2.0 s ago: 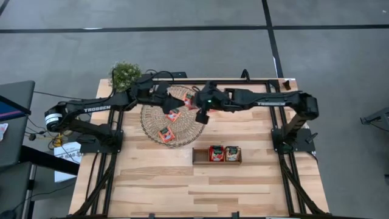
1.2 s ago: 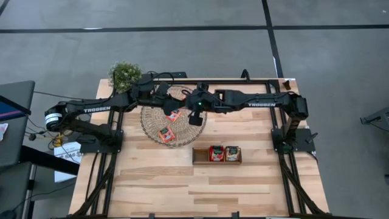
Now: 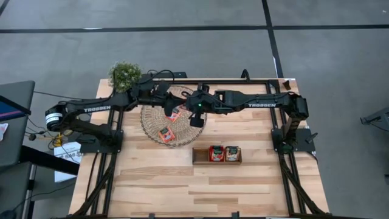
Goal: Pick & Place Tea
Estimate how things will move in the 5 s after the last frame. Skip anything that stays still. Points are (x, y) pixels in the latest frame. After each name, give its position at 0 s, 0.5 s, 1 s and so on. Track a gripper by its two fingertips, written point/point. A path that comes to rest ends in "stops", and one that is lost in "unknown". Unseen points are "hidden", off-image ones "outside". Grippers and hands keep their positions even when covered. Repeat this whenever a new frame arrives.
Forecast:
orange tea packet: (185, 106) (185, 106) (185, 105) (185, 104) (185, 104) (185, 104) (185, 104) (185, 104) (185, 106) (184, 107) (190, 113)
robot's left gripper: (185, 100)/(185, 101) (184, 102)/(185, 105) (185, 100)/(185, 103) (185, 102)/(186, 106) (186, 100)/(187, 103) (185, 97)/(187, 101) (184, 99)/(185, 103) (186, 98)/(187, 102) (188, 101)/(188, 101) (186, 101)/(186, 101) (191, 106)/(191, 106)
robot's right gripper: (189, 105)/(189, 105) (189, 105)/(189, 105) (189, 105)/(189, 105) (189, 105)/(189, 105) (190, 105)/(190, 105) (190, 105)/(190, 105) (190, 105)/(190, 105) (190, 105)/(190, 105) (190, 105)/(190, 105) (192, 106)/(192, 104) (197, 116)/(197, 111)

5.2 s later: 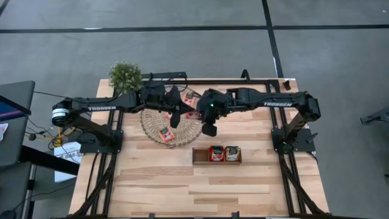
orange tea packet: (192, 115) (193, 120) (194, 125) (194, 127) (194, 127) (194, 125) (193, 124) (194, 126) stops
robot's left gripper: (194, 109)/(194, 109) (196, 120)/(196, 120) (196, 123)/(196, 123) stops
robot's right gripper: (198, 120)/(198, 117) (197, 125)/(197, 124) (199, 119)/(199, 119) (202, 117)/(202, 117) (202, 123)/(202, 118) (201, 120)/(201, 115) (200, 120)/(200, 119) (206, 125)/(206, 124) (204, 122)/(204, 121) (202, 126)/(201, 118) (198, 126)/(197, 117)

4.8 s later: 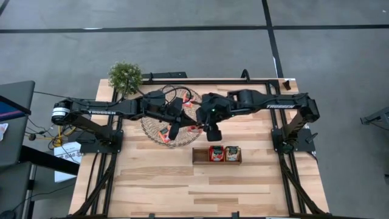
orange tea packet: (194, 128) (194, 128) (194, 127) (193, 131) (197, 135) (204, 144) (204, 147) (202, 150) stops
robot's left gripper: (196, 123)/(196, 123) (196, 124)/(196, 124) (195, 125)/(195, 125) (194, 128)/(194, 128) (195, 133)/(195, 133) (206, 141)/(206, 141) (205, 146)/(205, 146) (202, 148)/(202, 148) stops
robot's right gripper: (199, 128)/(197, 117) (197, 124)/(197, 120) (197, 121)/(197, 121) (198, 115)/(198, 115) (212, 112)/(212, 111) (233, 108)/(233, 108) (245, 119)/(245, 119) (247, 124)/(247, 124) stops

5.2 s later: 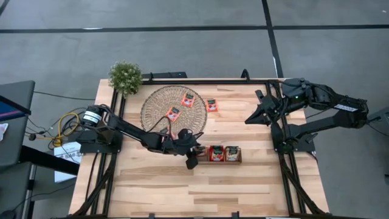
orange tea packet: (167, 134) (167, 134) hidden (167, 134) (167, 134) (167, 134) (167, 134) (168, 134) (168, 135) (169, 136) (175, 131)
robot's left gripper: (201, 146)/(203, 152) (181, 135)/(184, 141) (162, 129)/(166, 134) (162, 124)/(166, 129) (162, 127)/(166, 132) (162, 128)/(166, 132) (161, 124)/(166, 129) (162, 127)/(166, 131) (164, 129)/(167, 134) (165, 131)/(165, 131) (169, 126)/(169, 126)
robot's right gripper: (245, 123)/(245, 123) (245, 123)/(245, 123) (239, 125)/(239, 125) (232, 127)/(232, 127) (240, 115)/(240, 115) (247, 112)/(247, 112) (251, 111)/(251, 111) stops

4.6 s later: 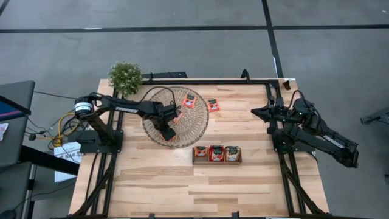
orange tea packet: (169, 136) (176, 130) (190, 147) hidden hidden hidden hidden hidden (200, 154) stops
robot's left gripper: (165, 131)/(165, 131) (174, 125)/(174, 125) (192, 138)/(192, 138) (204, 145)/(204, 145) (202, 145)/(202, 145) (202, 145)/(202, 145) (201, 146)/(201, 146) (201, 146)/(200, 150) (192, 111)/(193, 117) (180, 99)/(180, 103) (177, 103)/(177, 107)

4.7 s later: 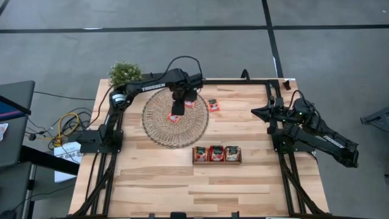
orange tea packet: (175, 115) (175, 115) (175, 115) (175, 115) (175, 115) (175, 114) (176, 111) (178, 109) hidden hidden (204, 155)
robot's left gripper: (179, 102)/(178, 106) (179, 106)/(177, 110) (180, 107)/(179, 110) (177, 109)/(175, 112) (176, 109)/(176, 112) (175, 109)/(175, 109) (174, 103)/(174, 103) (178, 109)/(178, 109) (186, 141)/(186, 141) (194, 154)/(194, 154) (198, 147)/(198, 147)

